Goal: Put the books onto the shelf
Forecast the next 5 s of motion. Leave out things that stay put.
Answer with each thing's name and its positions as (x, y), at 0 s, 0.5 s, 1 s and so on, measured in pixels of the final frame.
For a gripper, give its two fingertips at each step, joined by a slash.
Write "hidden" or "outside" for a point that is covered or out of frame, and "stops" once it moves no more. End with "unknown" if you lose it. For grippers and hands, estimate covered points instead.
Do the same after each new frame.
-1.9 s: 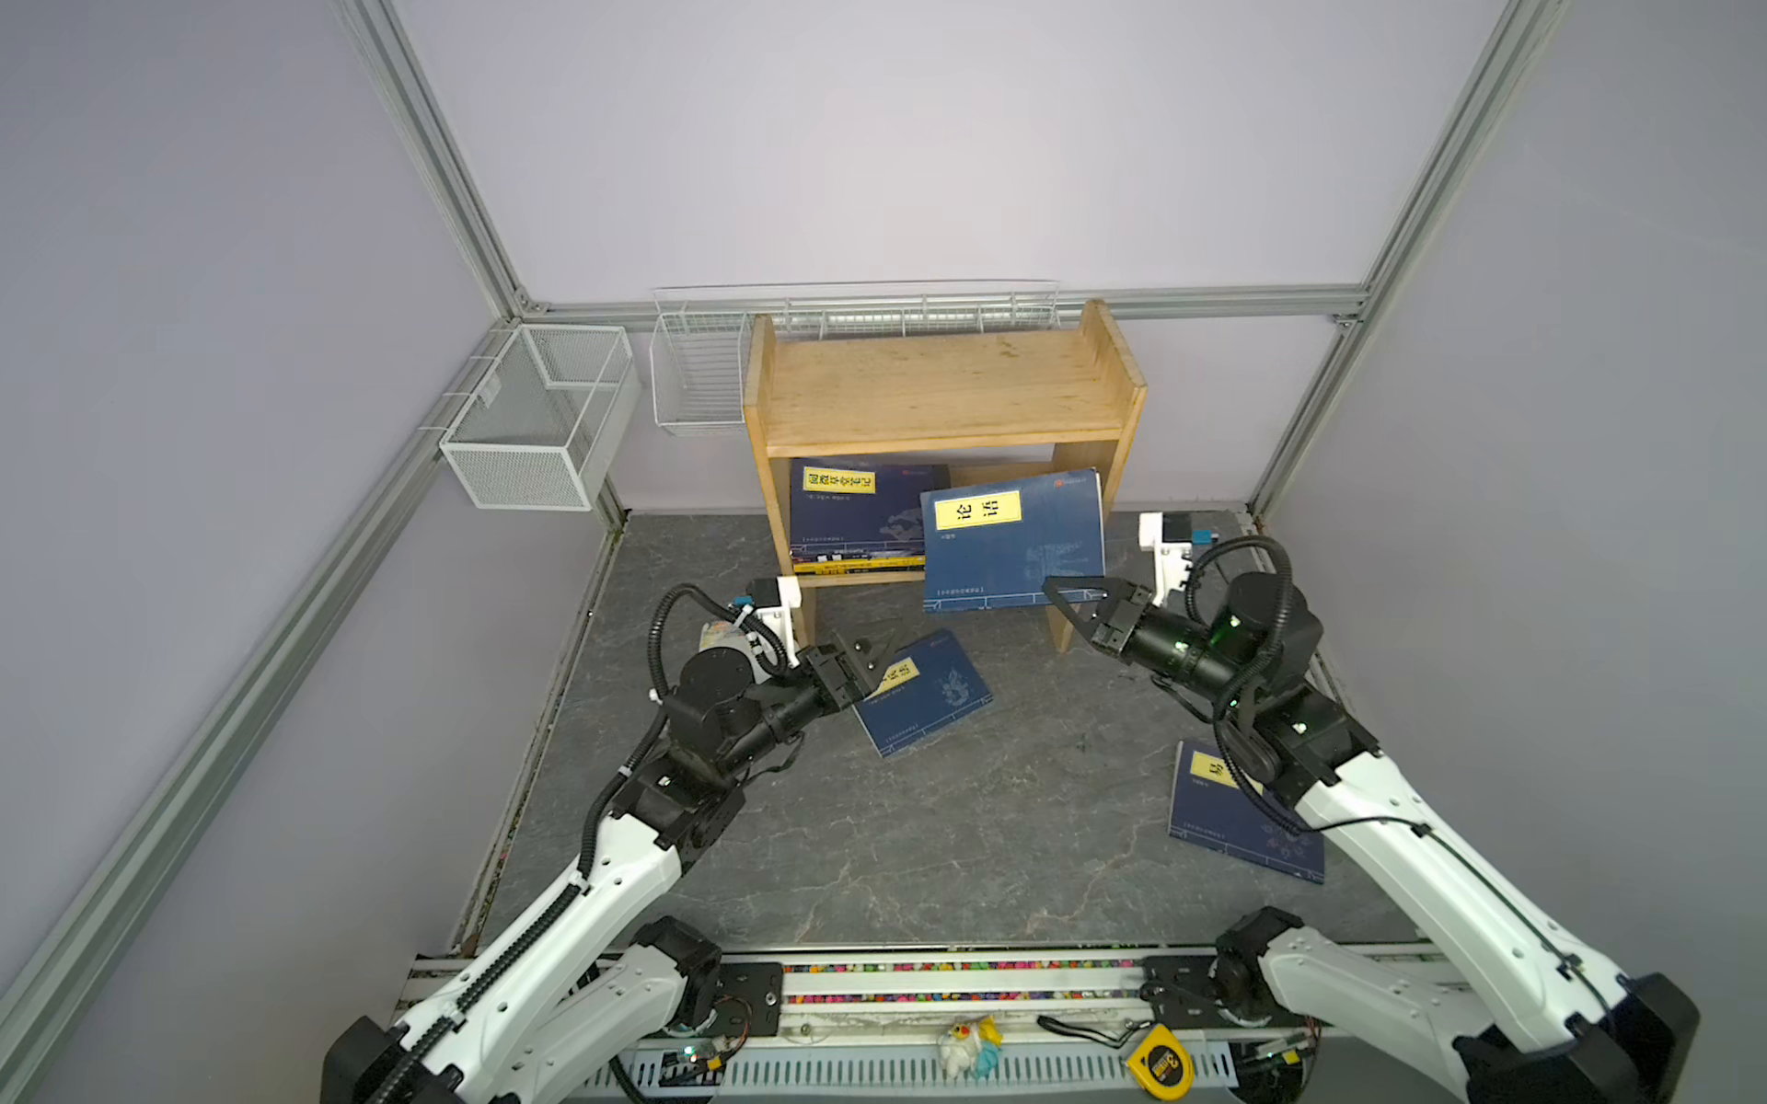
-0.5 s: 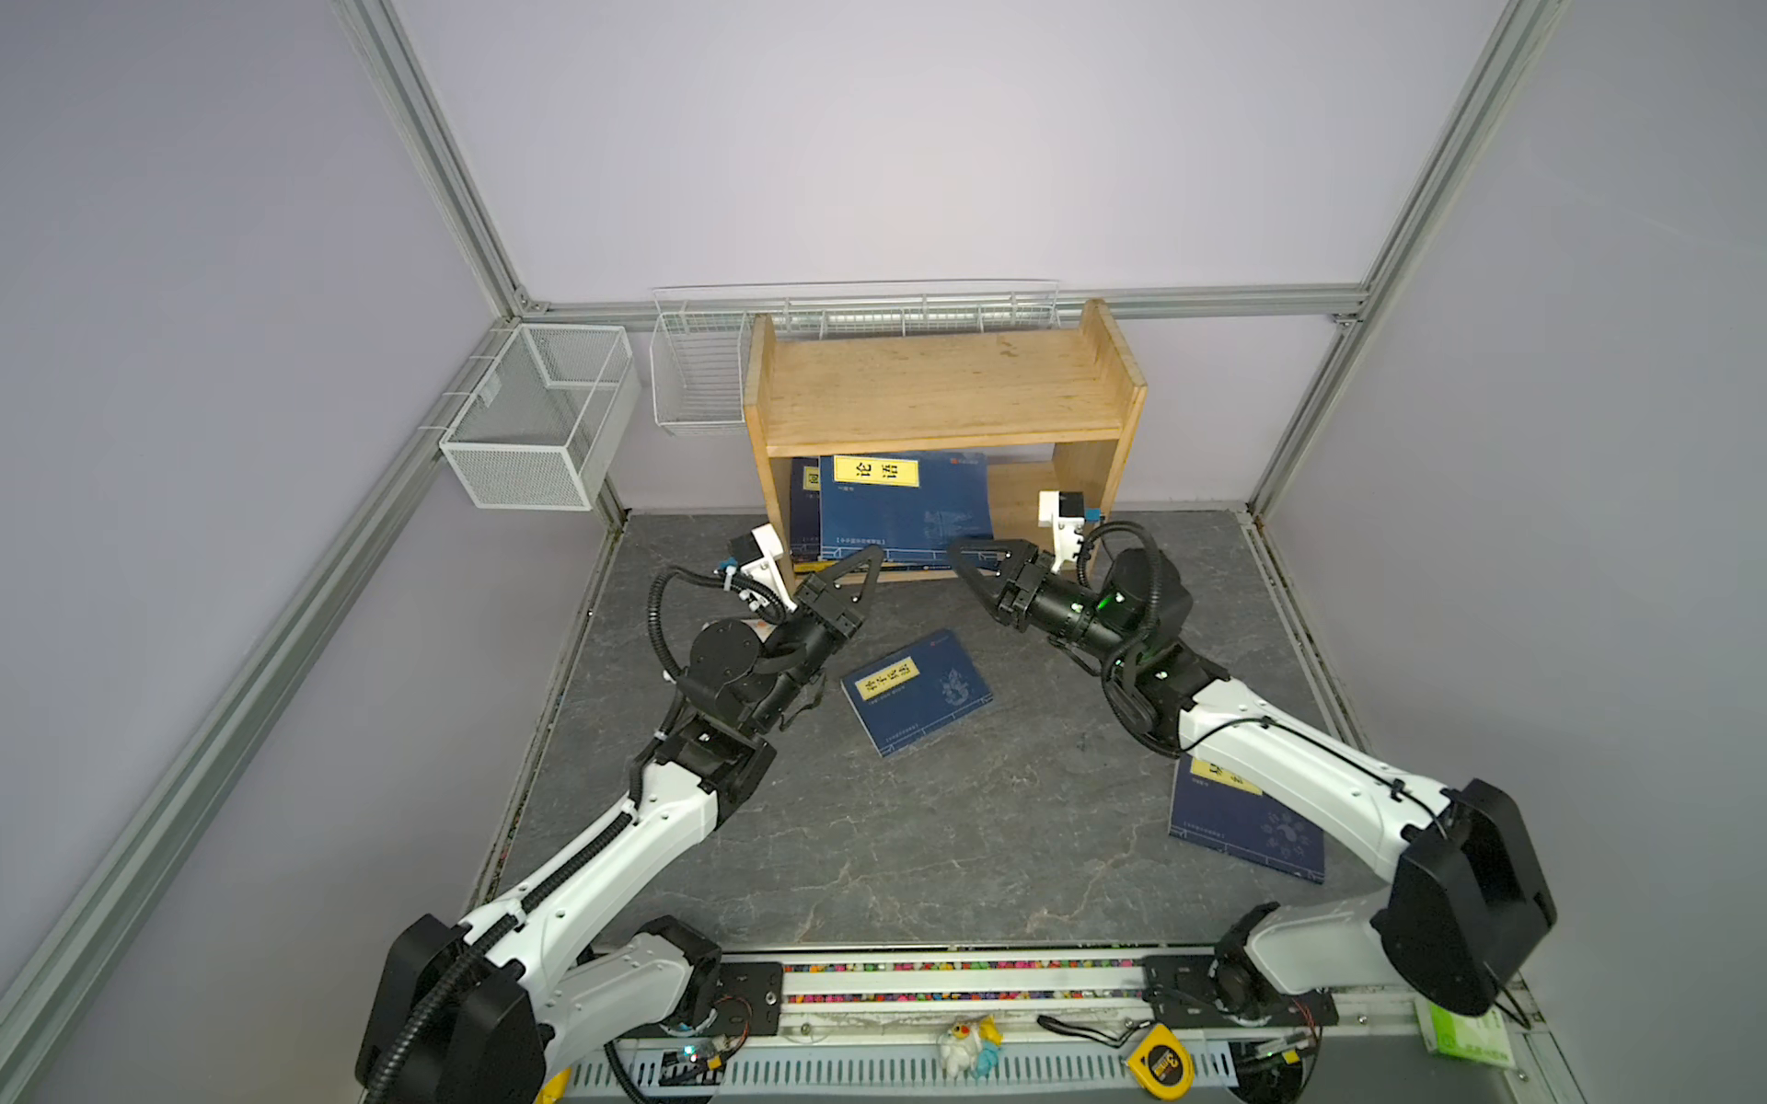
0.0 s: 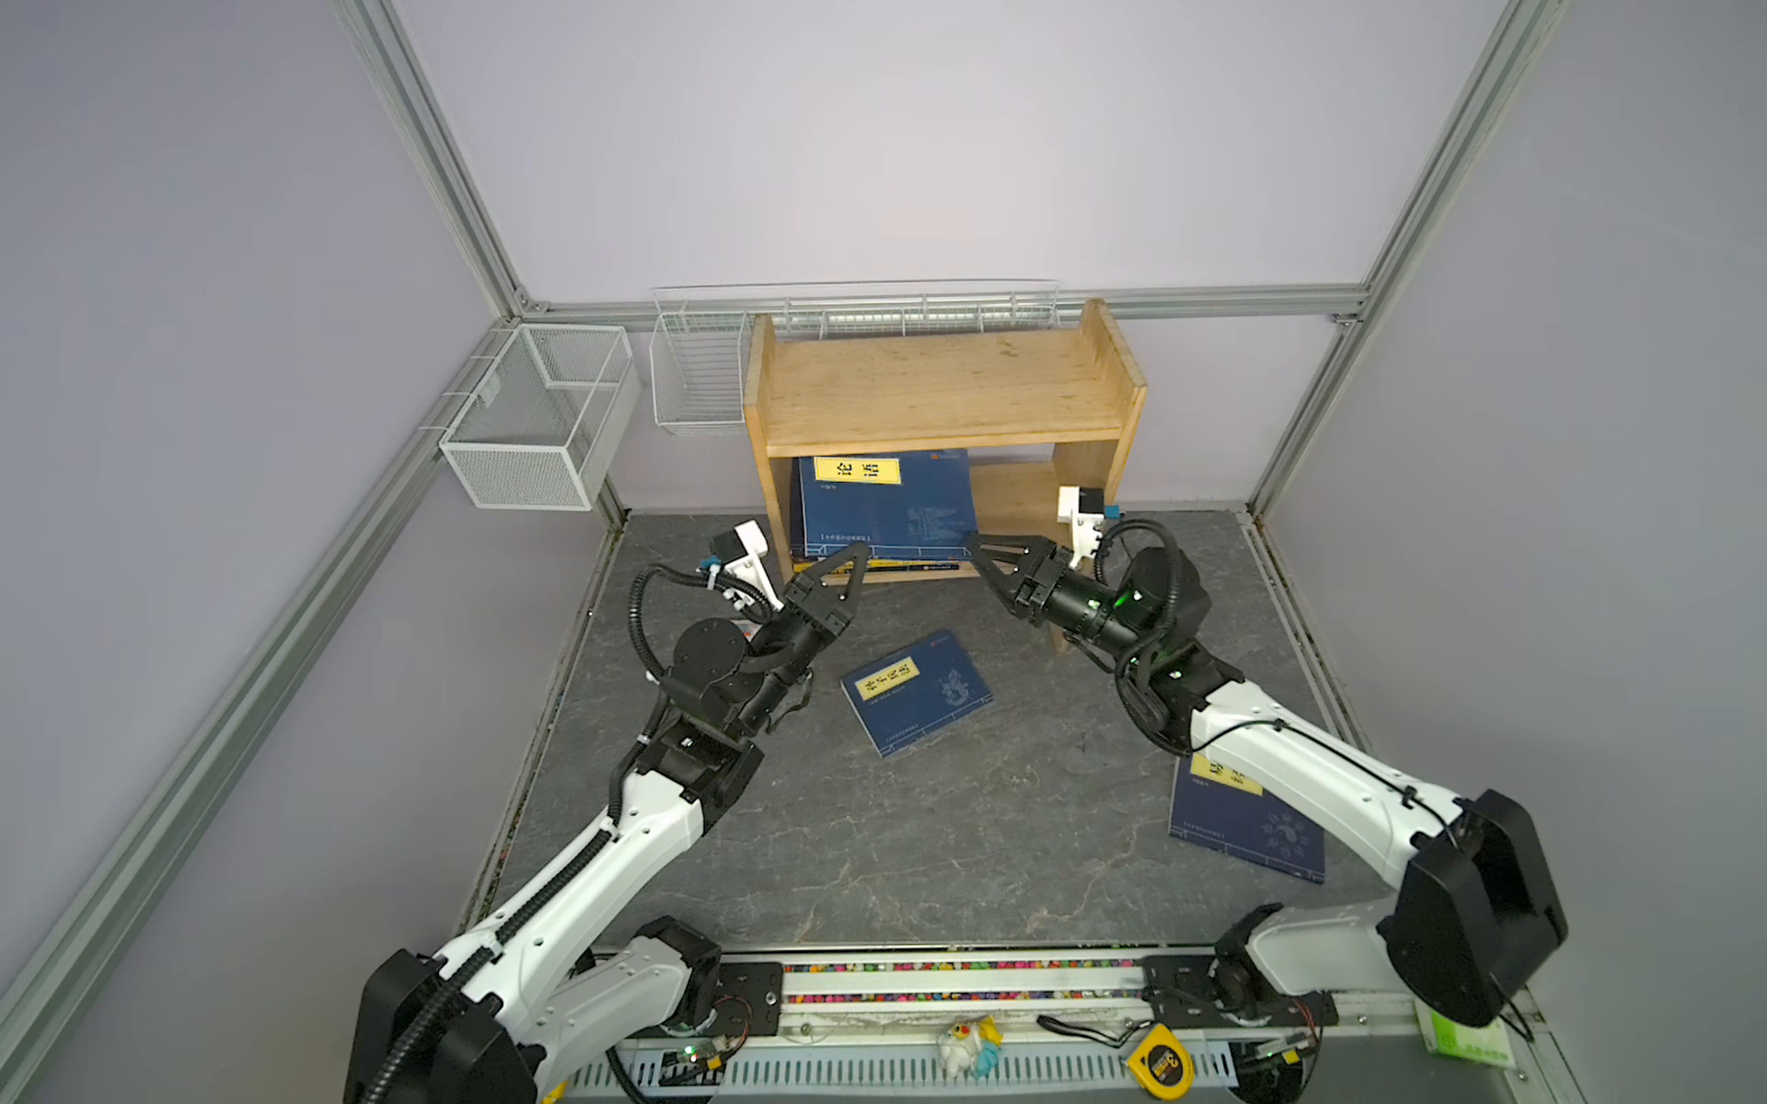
left gripper: (867, 544)/(861, 566) (845, 535)/(842, 557) (817, 535)/(819, 558) (760, 589)/(777, 619) (767, 590)/(783, 618) (784, 565)/(798, 592) (794, 543)/(808, 570) stops
right gripper: (966, 535)/(972, 555) (957, 525)/(964, 544) (946, 516)/(954, 535) (921, 513)/(930, 532) (917, 508)/(925, 527) (917, 508)/(925, 527) (917, 508)/(925, 527) (919, 510)/(927, 531) (919, 512)/(928, 534) stops

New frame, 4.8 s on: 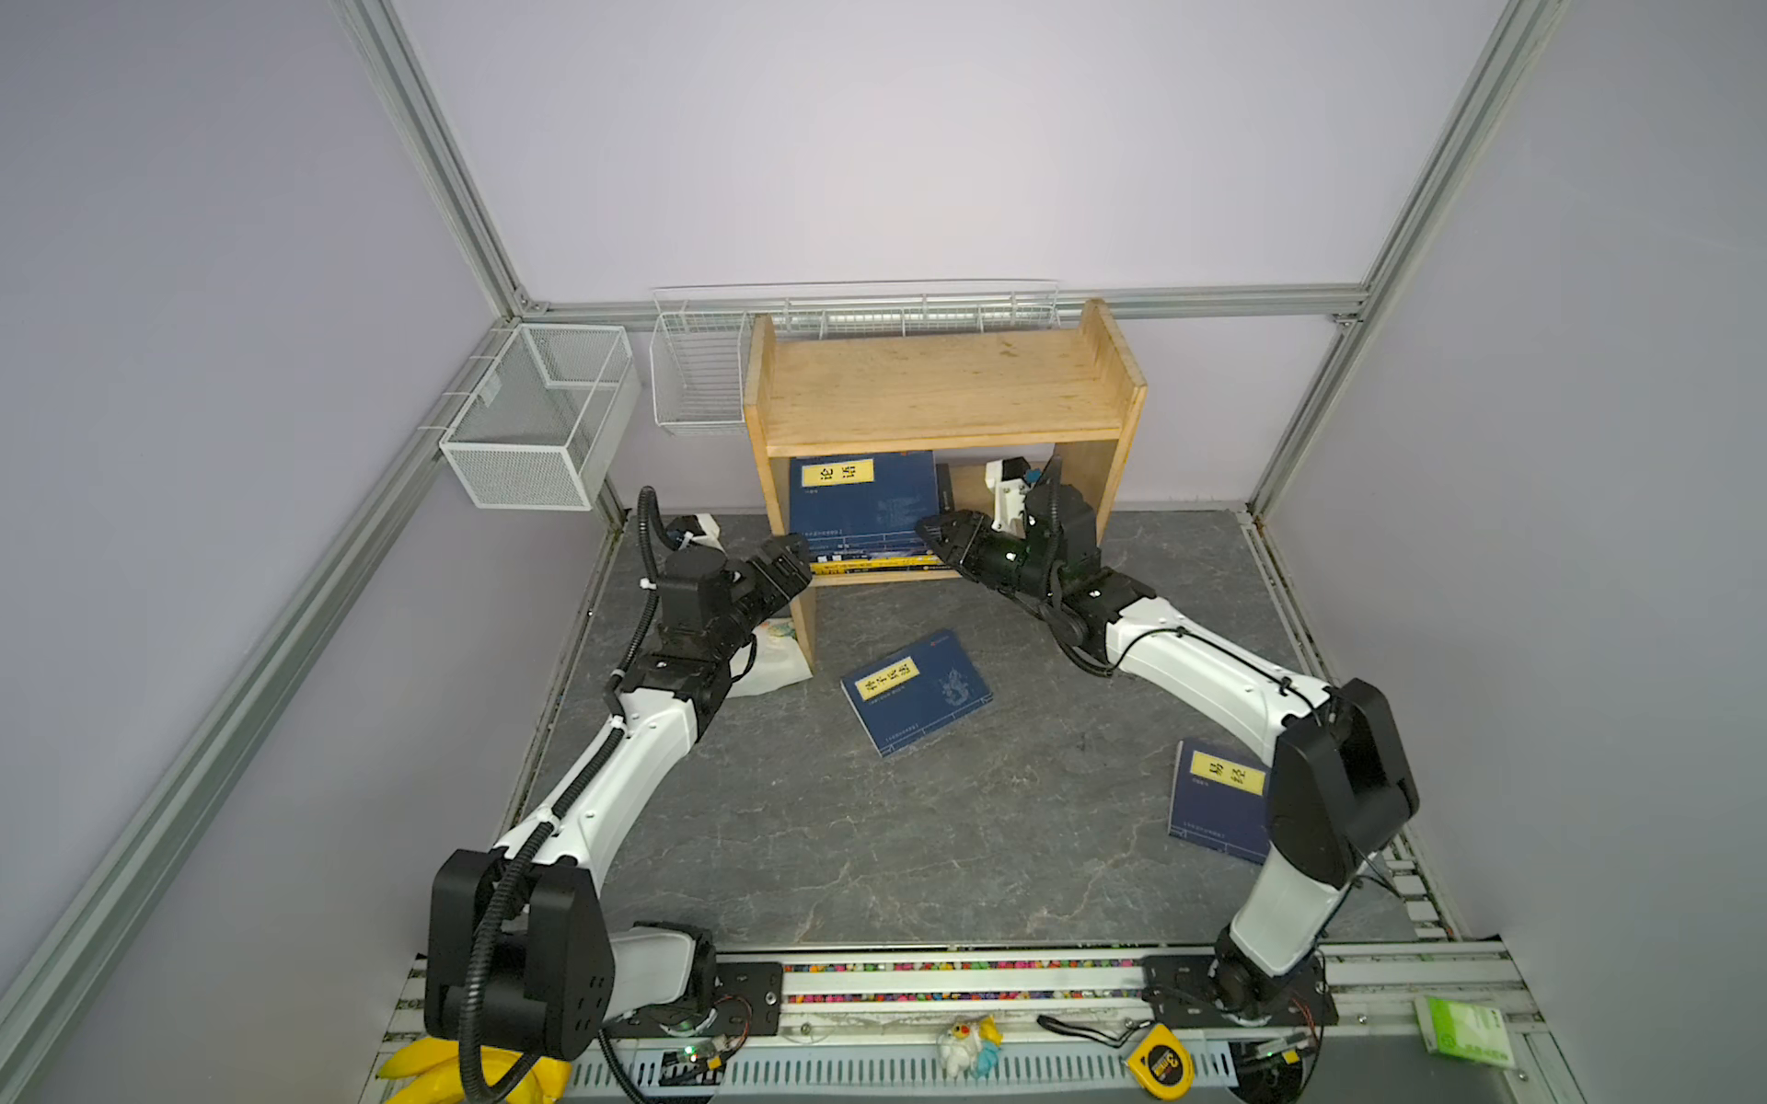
left gripper: (801, 541)/(812, 566) (789, 560)/(803, 588) (785, 594)/(799, 625) (836, 720)/(826, 756) (834, 718)/(828, 745) (864, 693)/(867, 718) (873, 682)/(873, 709) (871, 692)/(873, 715) (871, 693)/(874, 715) (874, 686)/(875, 709) (882, 678)/(879, 703)
right gripper: (917, 522)/(928, 541) (937, 529)/(944, 554) (959, 552)/(962, 583) (986, 679)/(994, 715) (964, 690)/(972, 720) (950, 682)/(961, 709) (936, 693)/(953, 718) (956, 679)/(966, 712) (948, 668)/(958, 699) stops

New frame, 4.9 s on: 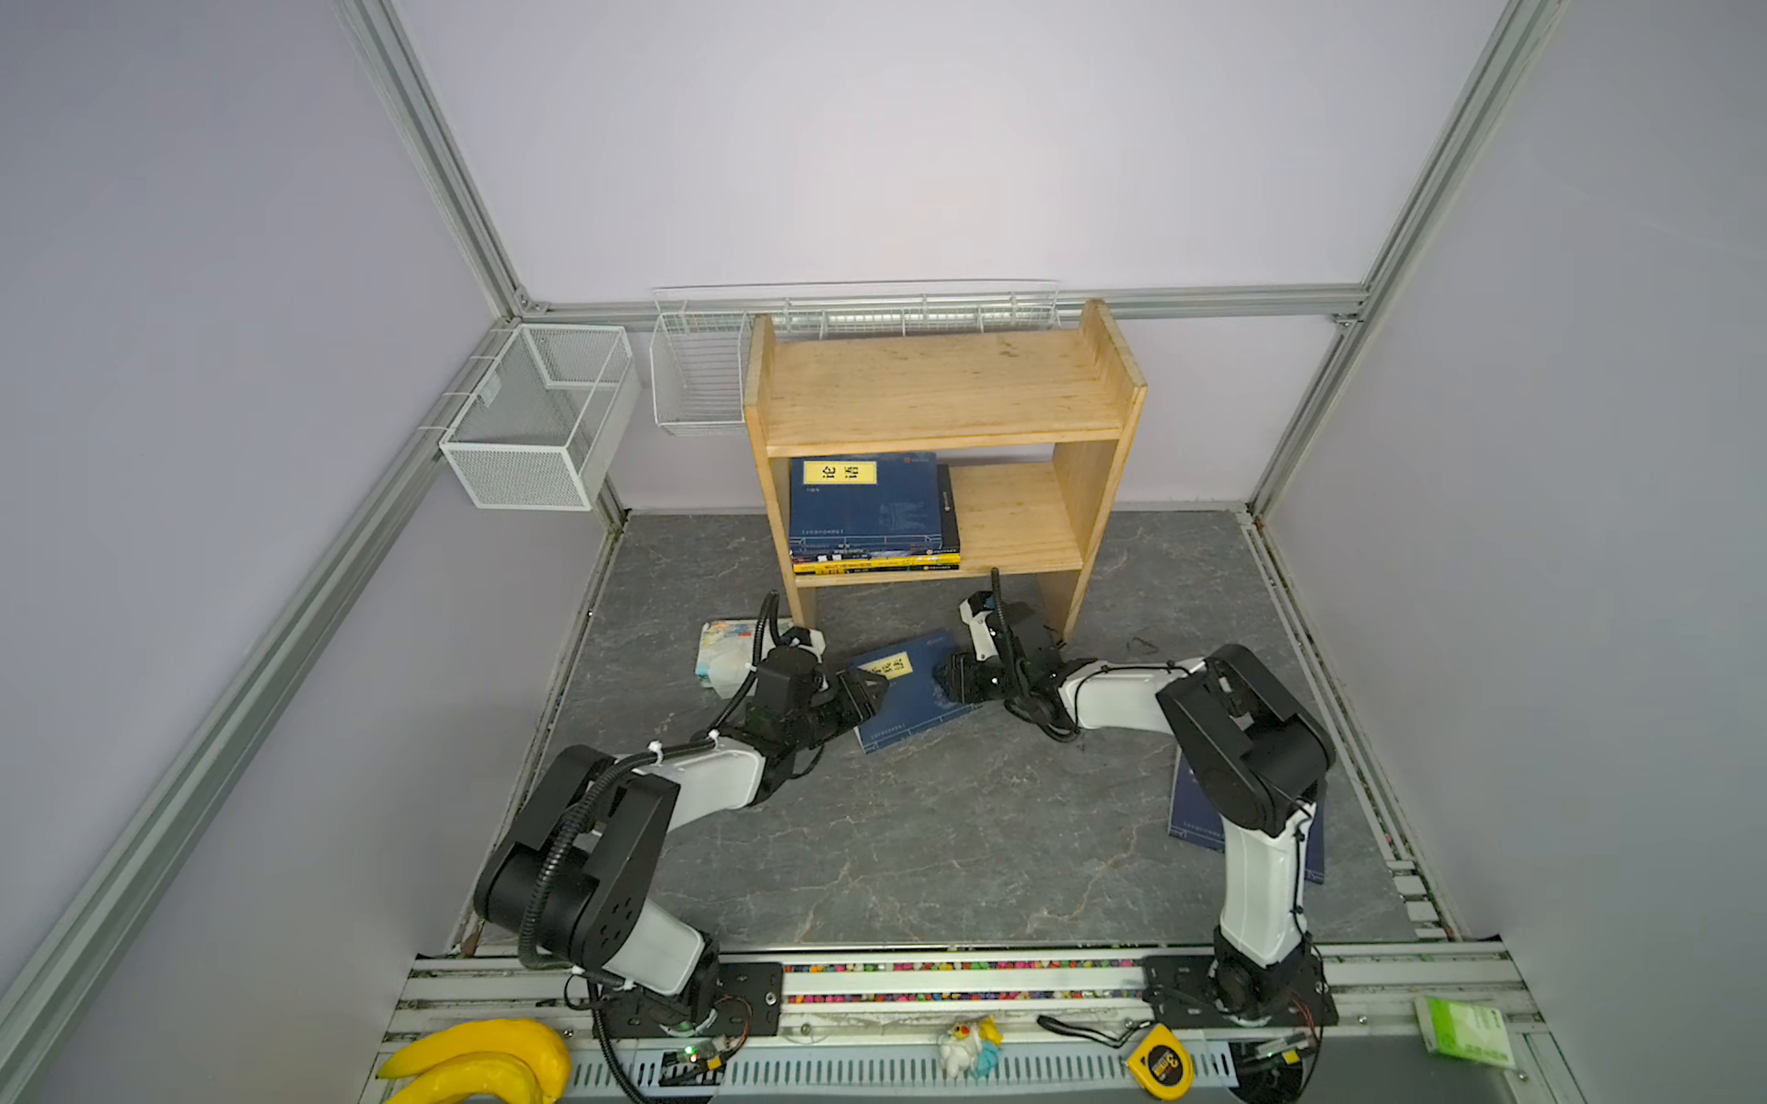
blue book with long yellow label: (908, 687) (901, 682) (894, 676) (886, 671) (885, 671) (883, 671) (885, 691) (886, 711) (889, 726) (912, 710) (960, 628)
left gripper: (883, 679)/(881, 704) (875, 673)/(872, 702) (867, 668)/(864, 700) (859, 662)/(856, 698) (855, 665)/(852, 701) (850, 668)/(848, 704) (849, 692)/(846, 724) (848, 717)/(843, 744) (842, 729)/(839, 754) (807, 713)/(814, 742) (812, 685)/(824, 719)
right gripper: (936, 668)/(950, 696) (946, 670)/(961, 696) (956, 672)/(972, 697) (966, 673)/(983, 698) (953, 680)/(964, 712) (939, 687)/(944, 726) (933, 690)/(944, 726) (928, 694)/(944, 726) (929, 696)/(949, 725) (958, 677)/(975, 700) (1006, 588)/(1014, 605)

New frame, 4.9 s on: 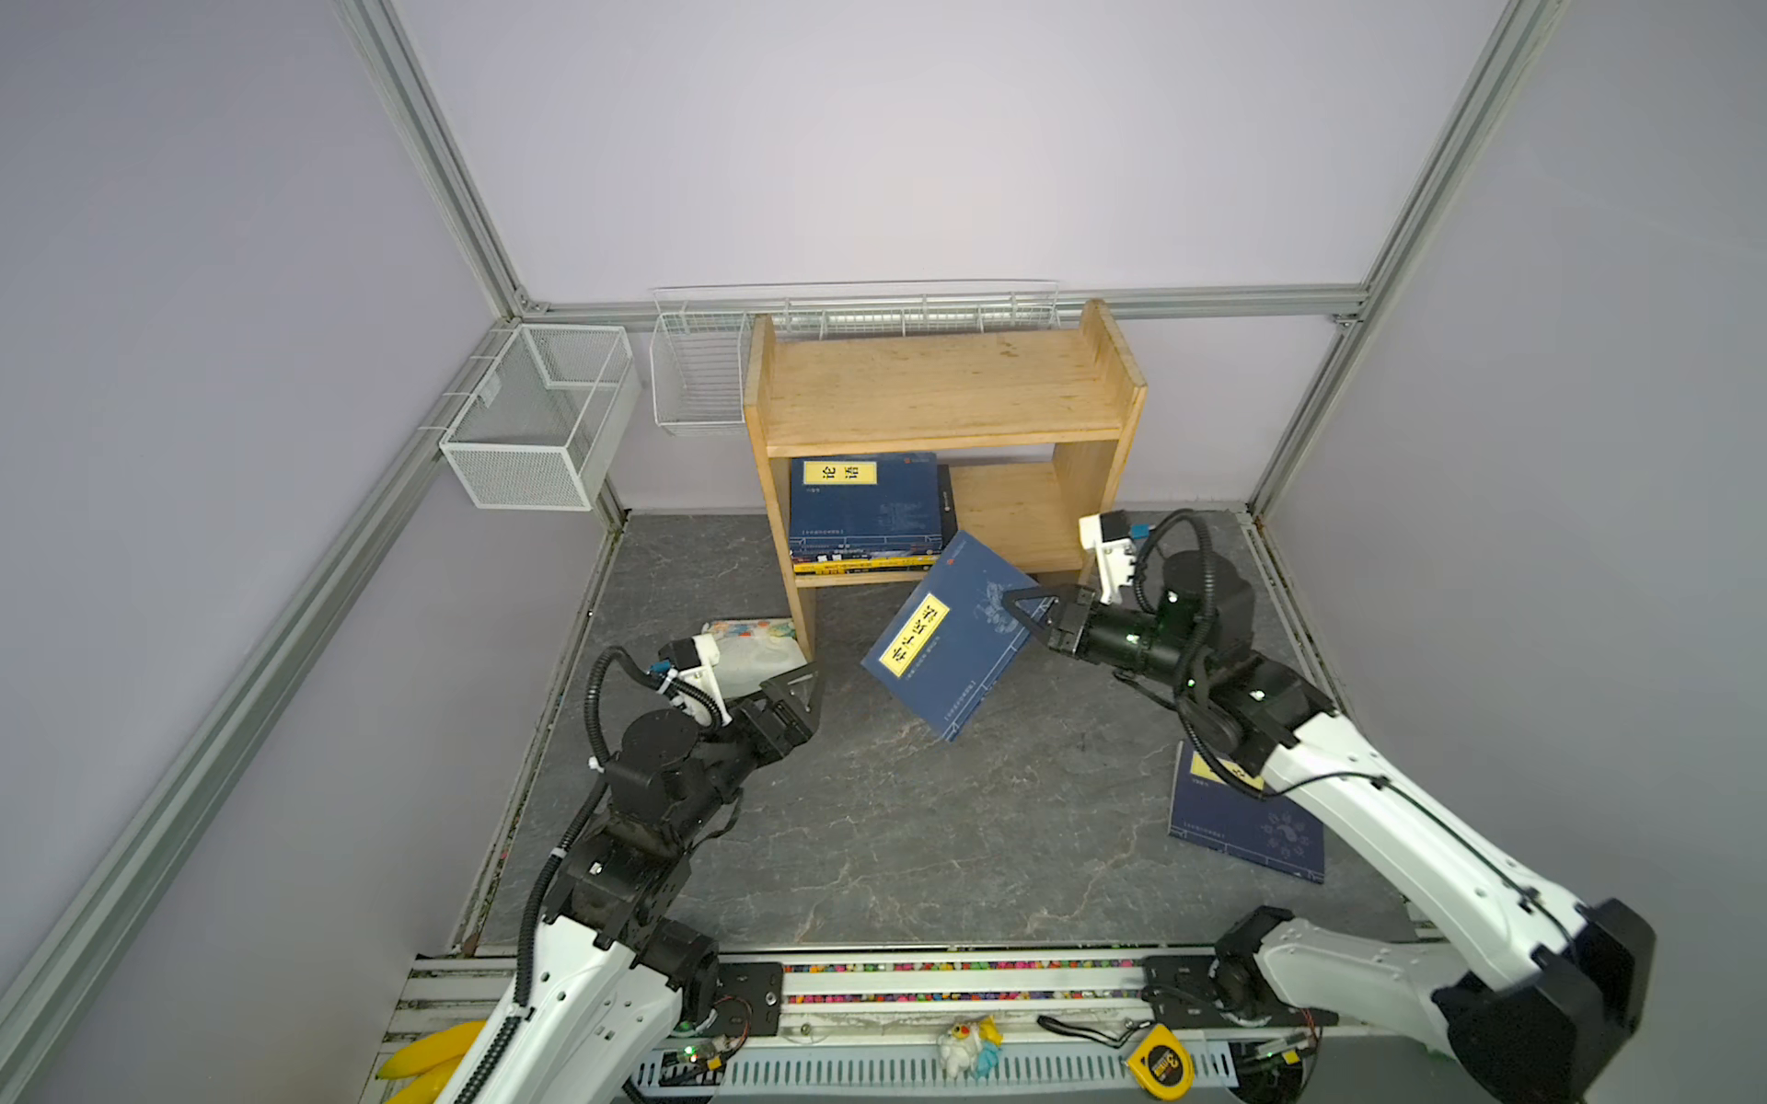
blue book with long yellow label: (958, 635) (968, 604) (978, 572) (988, 541) (965, 559) (966, 584) (969, 593) (962, 578) (949, 556) (934, 531) (923, 552)
left gripper: (801, 693)/(814, 729) (858, 654)/(864, 683) (915, 615)/(914, 637) (972, 577)/(964, 591) (940, 588)/(931, 602) (940, 607)/(932, 619) (941, 610)/(933, 621) (830, 614)/(831, 640) (774, 618)/(780, 654) (767, 621)/(774, 663) (769, 625)/(777, 670)
right gripper: (1002, 593)/(1011, 610) (1020, 568)/(1027, 584) (1037, 542)/(1044, 558) (1055, 516)/(1060, 533) (1064, 544)/(1072, 556) (1047, 585)/(1055, 598) (1041, 600)/(1050, 614) (1018, 594)/(1027, 610) (999, 576)/(1007, 593) (984, 552)/(992, 569) (972, 571)/(982, 589)

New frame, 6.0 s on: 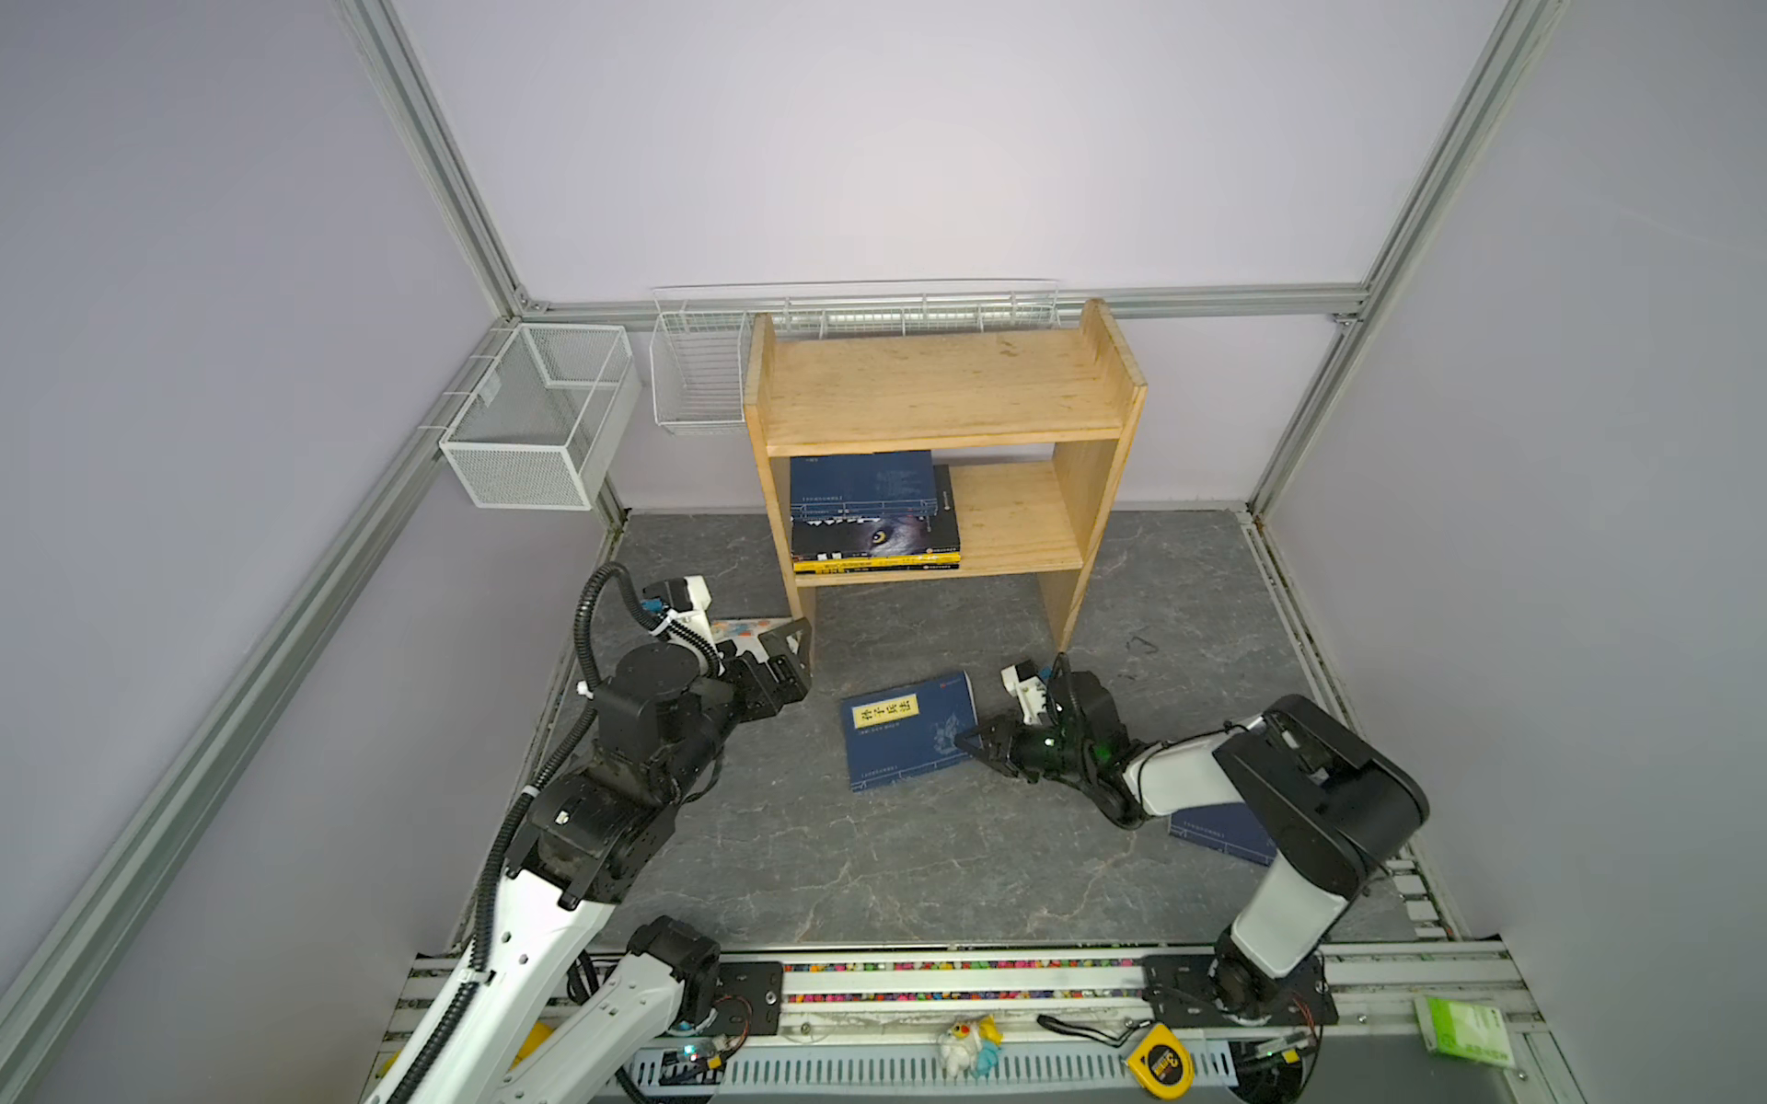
blue book with short yellow label: (861, 469) (861, 469) (861, 469) (861, 469) (861, 469) (861, 469) (863, 467) (864, 464) (864, 464) (866, 475) (854, 505)
dark navy book: (864, 477) (864, 477) (864, 477) (864, 477) (864, 477) (864, 477) (865, 475) (867, 472) (867, 472) (867, 484) (852, 511)
left gripper: (803, 629)/(809, 679) (804, 616)/(811, 666) (805, 604)/(813, 653) (798, 582)/(806, 627) (801, 551)/(809, 592) (808, 540)/(814, 583) stops
right gripper: (958, 734)/(977, 759) (954, 684)/(972, 713) (950, 634)/(967, 666) (946, 571)/(958, 609) (935, 523)/(939, 564) (920, 503)/(925, 544) (914, 489)/(921, 530) (911, 476)/(920, 515) (922, 473)/(927, 515) (919, 490)/(924, 531) (872, 550)/(890, 586)

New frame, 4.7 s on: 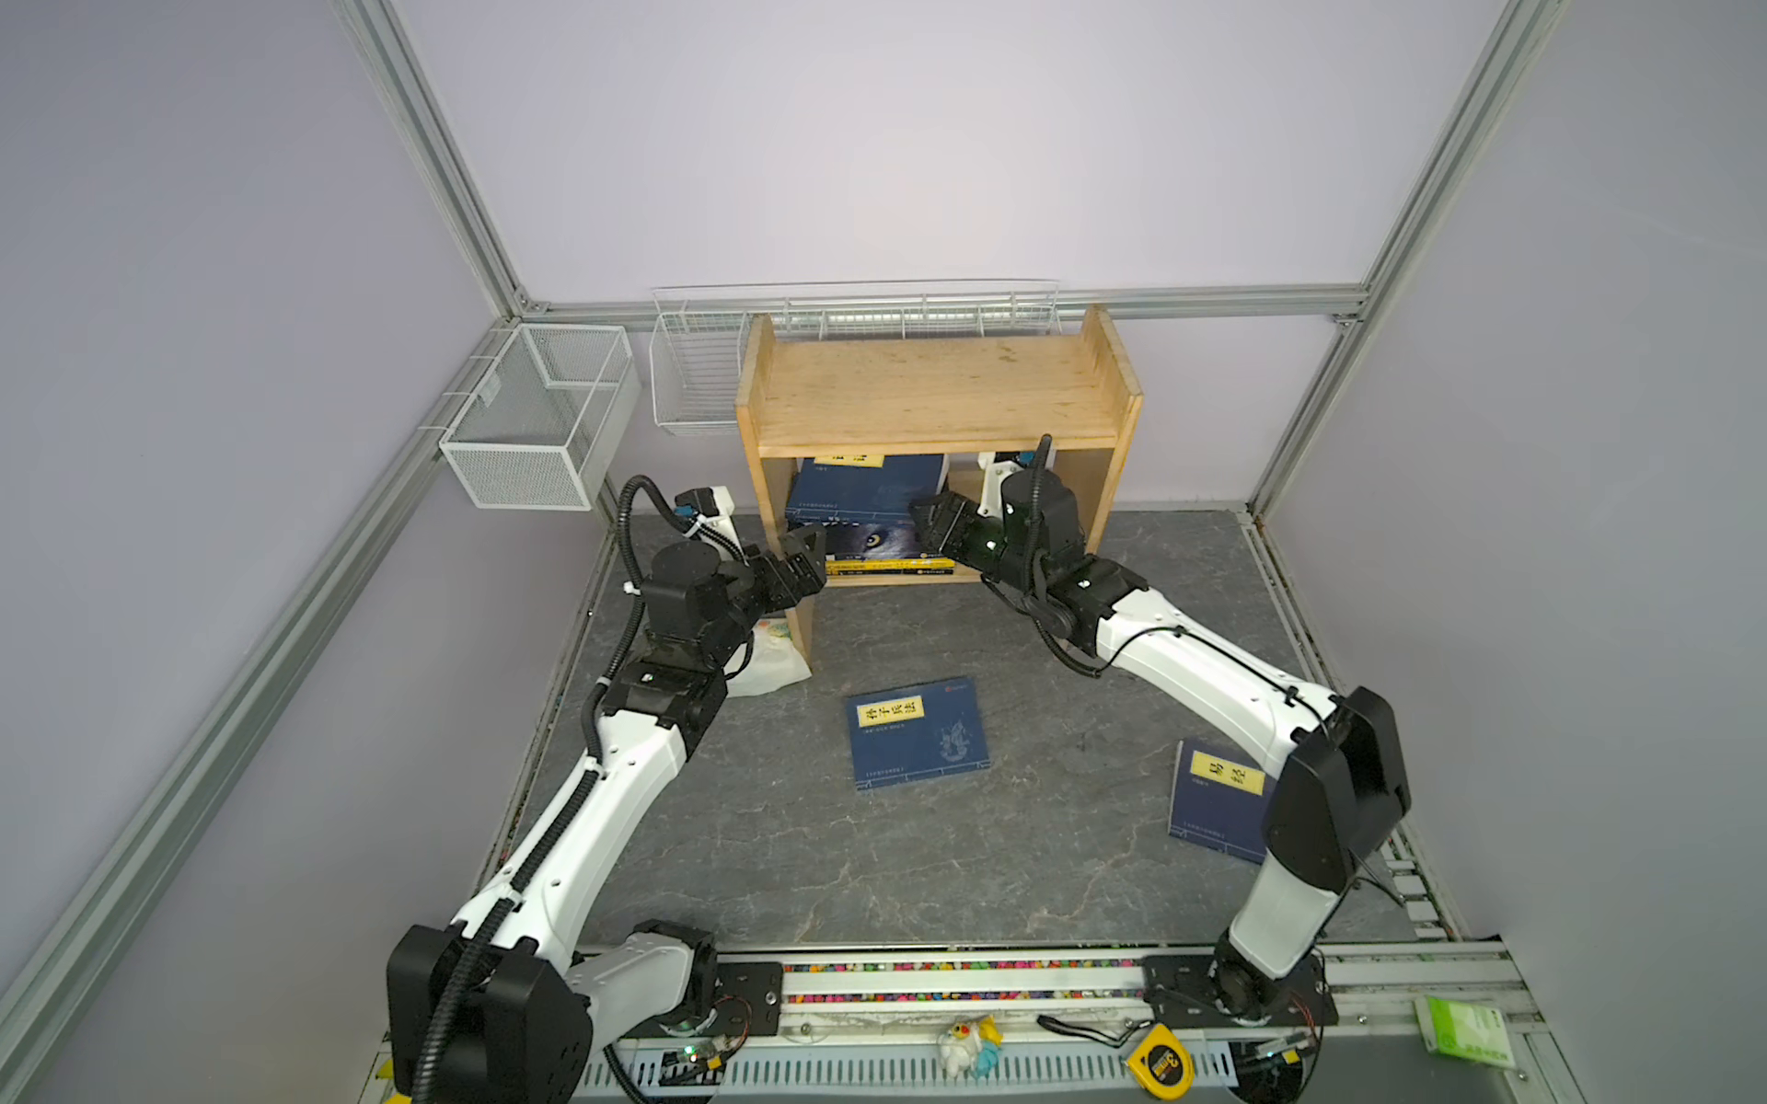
blue book with short yellow label: (867, 483) (845, 519) stops
dark navy book: (867, 491) (842, 524) stops
left gripper: (817, 535)/(823, 580) (814, 535)/(826, 580) (813, 541)/(822, 586) (808, 552)/(817, 596) (803, 561)/(813, 605) (800, 564)/(811, 608) (799, 565)/(810, 609) stops
right gripper: (914, 502)/(919, 541) (845, 582)/(870, 615) (870, 580)/(889, 617) (886, 585)/(904, 625) (884, 588)/(902, 626) (881, 585)/(897, 622) (883, 579)/(897, 617) (870, 583)/(887, 620) (856, 581)/(877, 617) (857, 573)/(877, 604) (867, 565)/(887, 593)

